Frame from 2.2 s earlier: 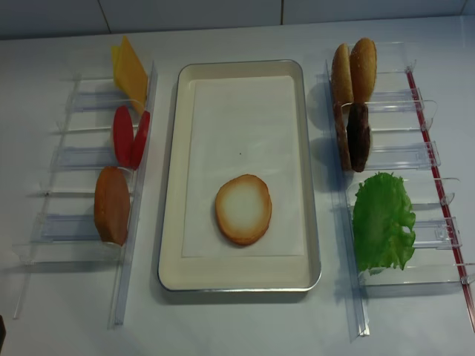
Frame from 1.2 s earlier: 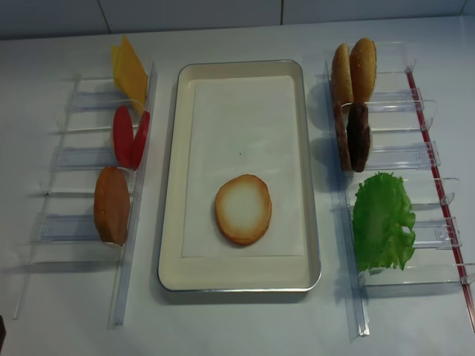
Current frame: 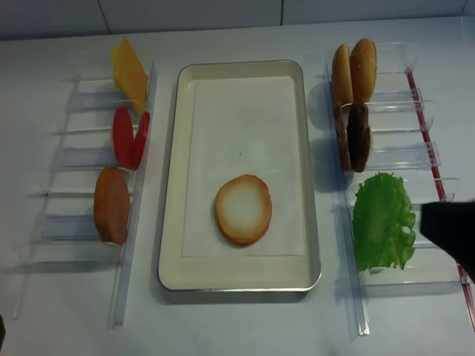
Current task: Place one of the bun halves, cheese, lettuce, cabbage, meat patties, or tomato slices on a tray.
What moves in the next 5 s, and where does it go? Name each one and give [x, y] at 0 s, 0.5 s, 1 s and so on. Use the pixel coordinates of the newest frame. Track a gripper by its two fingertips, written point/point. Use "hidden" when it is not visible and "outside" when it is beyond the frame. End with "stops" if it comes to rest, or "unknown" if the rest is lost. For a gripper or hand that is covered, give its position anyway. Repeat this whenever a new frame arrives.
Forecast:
green lettuce leaf: [381, 222] [381, 222] [381, 222] [381, 222] [381, 222] [380, 222] [381, 223] [370, 215] [364, 172] [302, 179] [230, 208]
right gripper: [425, 228]/[456, 231] [385, 210]/[420, 215] [374, 204]/[409, 210] [369, 201]/[405, 208] [373, 200]/[404, 206] [382, 196]/[396, 198] [386, 197]/[393, 197] [378, 188]/[385, 189] [375, 146]/[381, 148] [309, 152]/[316, 153] [230, 180]/[237, 179]

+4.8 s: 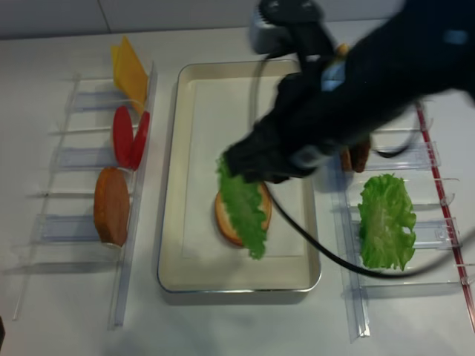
green lettuce leaf: [242, 204] [203, 216] [217, 222] [232, 213] [240, 207] [236, 209] [225, 215] [229, 217] [237, 214] [242, 210] [245, 208]
right gripper: [244, 176]/[251, 174] [201, 190]/[208, 188] [220, 197]/[226, 195] [238, 182]/[242, 182] [246, 177]/[250, 178] [236, 184]/[240, 184] [221, 193]/[226, 191] [233, 189]/[238, 188] [245, 184]/[249, 184] [250, 183]/[254, 184] [246, 190]/[269, 177]

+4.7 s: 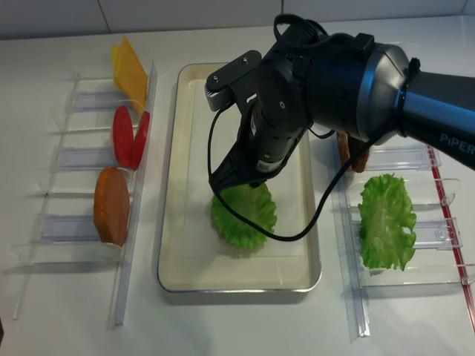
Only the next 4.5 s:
right gripper: [252, 184]/[255, 184] [244, 192]/[281, 170] [291, 145]/[327, 122] [400, 137]/[435, 115] [424, 254]/[461, 242] [446, 338]/[474, 334] [465, 347]/[474, 346] [466, 342]/[474, 341] outside outside

